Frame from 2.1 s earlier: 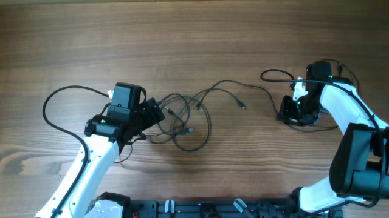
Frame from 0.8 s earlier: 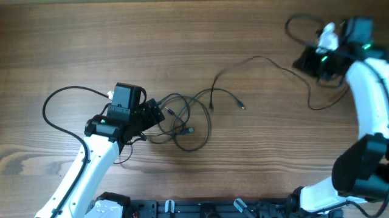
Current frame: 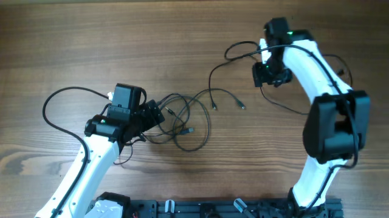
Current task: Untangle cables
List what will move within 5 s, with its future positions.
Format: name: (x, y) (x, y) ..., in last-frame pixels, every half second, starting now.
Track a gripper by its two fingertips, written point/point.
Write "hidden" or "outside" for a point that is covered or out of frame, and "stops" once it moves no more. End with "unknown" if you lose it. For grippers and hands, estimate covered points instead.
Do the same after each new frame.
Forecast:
long thin black cable: (287, 85) (287, 85) (328, 79) (330, 76) (320, 75) stops
thick dark grey cable: (194, 117) (194, 117) (195, 118) (196, 119) (196, 119) (193, 119) (193, 117) (199, 113) (203, 104) (201, 79) (200, 70)
short thin black cable: (168, 119) (168, 119) (168, 119) (168, 119) (168, 119) (168, 118) (169, 118) (170, 118) (172, 118) (175, 113) (181, 116)
robot's left gripper: (136, 126)/(159, 113) (136, 126)/(159, 113) (136, 126)/(159, 113) (136, 126)/(159, 113) (136, 126)/(159, 113) (123, 134)/(142, 121) (119, 136)/(140, 119) (119, 136)/(141, 119) (129, 137)/(151, 118) (153, 133)/(174, 115) (180, 105)/(194, 99)
robot's right gripper: (257, 84)/(274, 82) (262, 92)/(262, 92) (334, 43)/(335, 43) (357, 55)/(369, 66) (329, 51)/(354, 72) (207, 107)/(230, 99) (201, 112)/(208, 108) (207, 111)/(207, 111) (256, 60)/(256, 60) (227, 45)/(227, 45) (214, 53)/(214, 53)

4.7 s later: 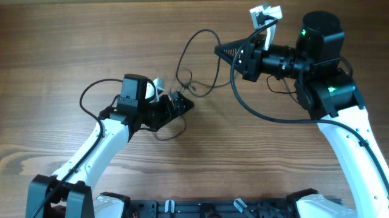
thick dark grey cable: (201, 69) (199, 70) (233, 83) (266, 96) (272, 99) (273, 96) (282, 88) (293, 79) (295, 75) (294, 72) (294, 71)
short thin black cable: (176, 111) (184, 119) (167, 120) (149, 120) (146, 120) (146, 120) (146, 120) (146, 120) (162, 116) (182, 111) (186, 108)
robot's left gripper: (174, 116)/(193, 105) (188, 110)/(189, 110) (136, 121)/(136, 121) (138, 124)/(142, 121) (138, 124)/(143, 121) (138, 125)/(143, 121) (138, 125)/(143, 121) (138, 125)/(143, 121) (151, 112)/(156, 108) (156, 116)/(168, 110) (113, 134)/(134, 115)
robot's right gripper: (216, 50)/(216, 50) (215, 53)/(215, 53) (346, 40)/(347, 40) (309, 51)/(330, 68) (225, 116)/(247, 105) (238, 115)/(239, 114) (330, 40)/(330, 41) (347, 45)/(362, 57) (299, 59)/(322, 76) (228, 86)/(254, 88) (173, 126)/(190, 111)

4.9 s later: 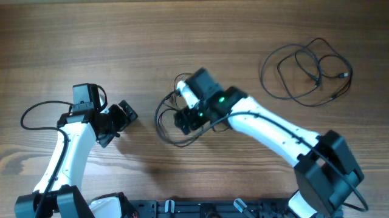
short thin black cable: (181, 110) (206, 101) (229, 93) (243, 86) (257, 78) (272, 76) (289, 80) (307, 85) (311, 82) (308, 75) (309, 76)
robot's left gripper: (115, 133)/(136, 115) (113, 136)/(134, 117) (113, 136)/(134, 117) (113, 136)/(134, 117) (113, 136)/(134, 117) (116, 134)/(137, 116) (116, 134)/(137, 116) (117, 136)/(138, 118) (117, 134)/(138, 115) (155, 118)/(181, 111) (120, 139)/(148, 127)
robot's right gripper: (177, 123)/(197, 110) (178, 113)/(180, 112) (259, 44)/(259, 44) (334, 45)/(338, 47) (244, 65)/(264, 62) (234, 72)/(251, 64) (245, 64)/(245, 64) (342, 30)/(342, 30) (303, 45)/(327, 51) (244, 81)/(267, 80) (249, 113)/(276, 114)

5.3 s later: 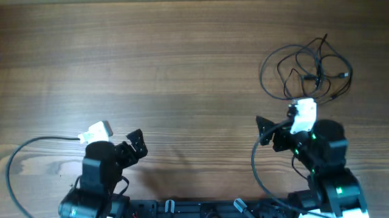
robot's left gripper: (113, 144)/(140, 131) (112, 142)/(139, 130) (112, 142)/(139, 131) (112, 142)/(139, 131) (112, 142)/(139, 131) (112, 142)/(139, 131) (112, 144)/(139, 132) (107, 115)/(133, 112) (116, 114)/(146, 119) (120, 114)/(151, 121) (124, 113)/(155, 124)
robot's right gripper: (257, 118)/(286, 113) (257, 118)/(285, 114) (270, 120)/(302, 114) (281, 109)/(318, 103) (271, 115)/(304, 108) stops

